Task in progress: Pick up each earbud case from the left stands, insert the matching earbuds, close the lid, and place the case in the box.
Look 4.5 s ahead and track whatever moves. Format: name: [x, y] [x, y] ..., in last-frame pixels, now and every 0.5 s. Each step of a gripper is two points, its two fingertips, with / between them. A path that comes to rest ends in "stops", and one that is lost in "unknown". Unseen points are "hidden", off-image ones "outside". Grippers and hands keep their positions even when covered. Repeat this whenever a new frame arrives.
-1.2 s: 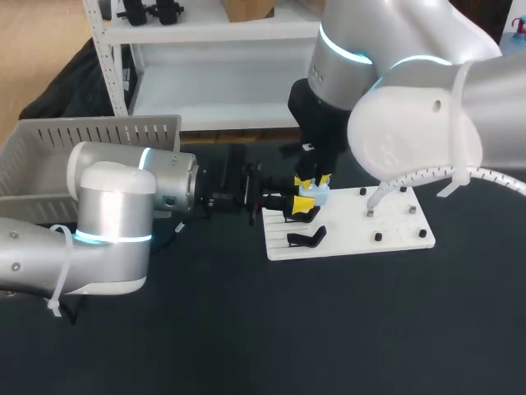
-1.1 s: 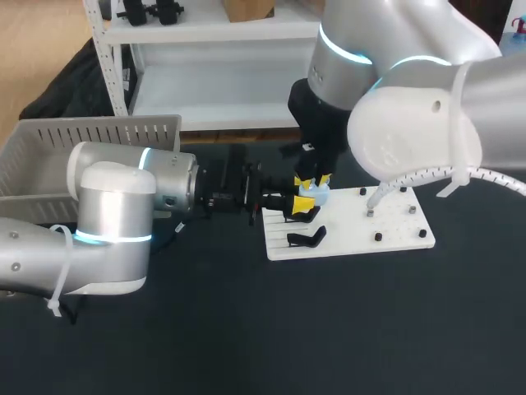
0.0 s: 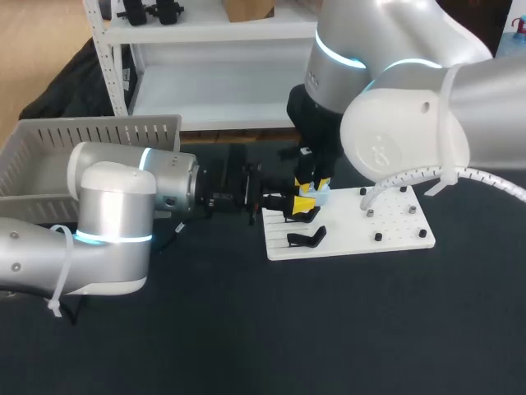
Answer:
light blue earbud case: [314, 192] [314, 191] [315, 189] [315, 189] [315, 189] [310, 186] [291, 176] [224, 145] [157, 127] [126, 127]
robot's left gripper: [314, 191]/[314, 201] [314, 191]/[314, 201] [314, 191]/[314, 201] [314, 191]/[314, 201] [314, 191]/[314, 201] [314, 191]/[314, 201] [293, 173]/[294, 183] [219, 143]/[222, 153] [146, 124]/[152, 132] [120, 127]/[126, 133]
robot's right gripper: [307, 189]/[315, 187] [301, 190]/[319, 185] [299, 171]/[337, 162] [320, 155]/[368, 148] [323, 169]/[369, 164] [320, 177]/[367, 172] [347, 147]/[397, 143] [362, 157]/[413, 153] stops

